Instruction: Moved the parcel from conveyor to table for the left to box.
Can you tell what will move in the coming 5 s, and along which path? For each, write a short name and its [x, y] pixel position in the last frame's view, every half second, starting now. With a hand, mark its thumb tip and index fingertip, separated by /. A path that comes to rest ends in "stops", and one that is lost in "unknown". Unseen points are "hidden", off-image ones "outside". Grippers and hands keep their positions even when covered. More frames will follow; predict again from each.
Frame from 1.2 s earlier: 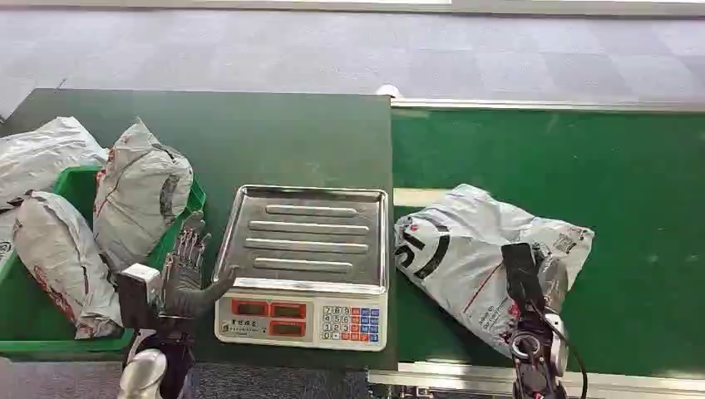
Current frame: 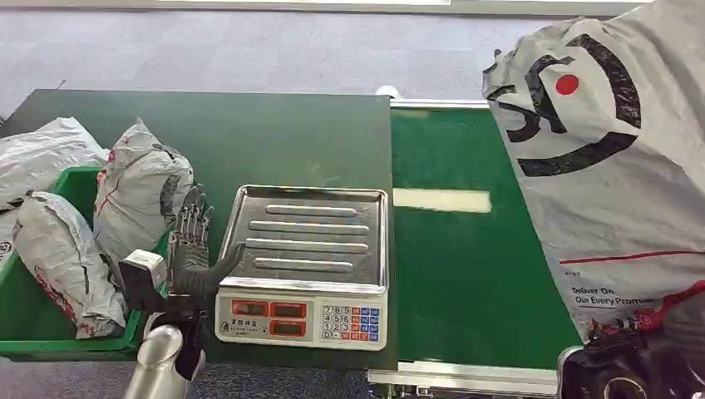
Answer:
white plastic mailer parcel with red and black print: [626, 176] [431, 181] [375, 215] [357, 241] [344, 256] [329, 254] [317, 254] stops
left robot hand: [242, 245]/[198, 187] [208, 242]/[153, 187] [235, 233]/[186, 170] [254, 228]/[210, 162] [257, 227]/[215, 163] [236, 240]/[186, 179] [230, 242]/[183, 180] [231, 252]/[177, 178] [251, 263]/[204, 190] [279, 275]/[251, 199] [290, 292]/[280, 223]
right robot hand: [668, 313]/[692, 293] [480, 219]/[494, 209] [426, 217]/[435, 209] [408, 229]/[416, 220] [391, 235]/[399, 224] [374, 226]/[382, 213] [348, 252]/[360, 199] [353, 256]/[365, 187] [358, 255]/[377, 176] [375, 250]/[406, 166] [375, 259]/[406, 170]

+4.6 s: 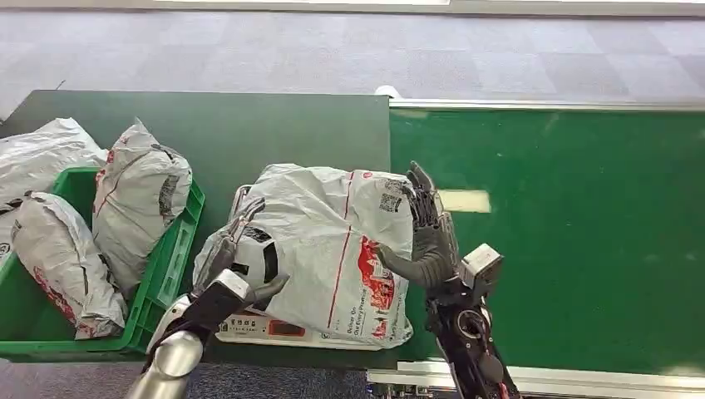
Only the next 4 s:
white plastic mailer parcel with red and black print: [314, 254] [312, 252] [310, 246] [308, 240] [285, 197] [195, 166] [134, 155] [96, 176] [75, 193]
left robot hand: [285, 278]/[261, 201] [291, 295]/[285, 228] [280, 279]/[268, 229] [269, 262]/[251, 230] [221, 264]/[191, 209] [146, 249]/[76, 196] [89, 241]/[17, 206] [63, 243]/[5, 230] [51, 245]/[2, 245]
right robot hand: [379, 249]/[413, 164] [374, 261]/[404, 172] [377, 262]/[409, 177] [380, 262]/[414, 183] [380, 260]/[415, 181] [384, 261]/[420, 184] [391, 265]/[429, 191] [395, 270]/[434, 197] [398, 273]/[437, 199]

